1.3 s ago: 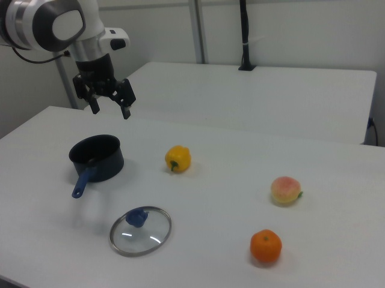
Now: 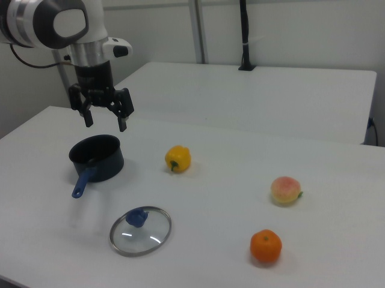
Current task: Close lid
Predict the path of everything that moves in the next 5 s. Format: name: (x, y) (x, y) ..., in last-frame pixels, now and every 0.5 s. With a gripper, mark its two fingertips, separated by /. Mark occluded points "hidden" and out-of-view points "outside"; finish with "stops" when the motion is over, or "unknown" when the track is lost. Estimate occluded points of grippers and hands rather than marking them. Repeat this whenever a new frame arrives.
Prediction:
glass lid with blue knob: (140, 231) (140, 231) (140, 231) (140, 231) (140, 230) (139, 228) (134, 211) (124, 178) (114, 144) (107, 141) (101, 144)
gripper: (123, 130)/(93, 126) (118, 150)/(87, 145) (129, 184)/(101, 178) (147, 204)/(126, 194) (148, 216)/(129, 204) (147, 226)/(129, 215) (146, 222)/(137, 217) (144, 167)/(134, 163) (120, 141)/(110, 138) (105, 141)/(95, 139) (98, 145)/(88, 144)

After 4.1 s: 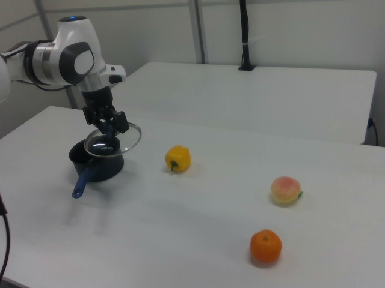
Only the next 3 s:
glass lid with blue knob: (112, 139) (106, 142) (100, 145) (96, 147) stops
gripper: (118, 140)/(108, 137) (102, 142)/(92, 140) (99, 145)/(89, 144) (99, 146)/(89, 145) (100, 146)/(90, 146) (102, 140)/(81, 139) (96, 118)/(73, 117)

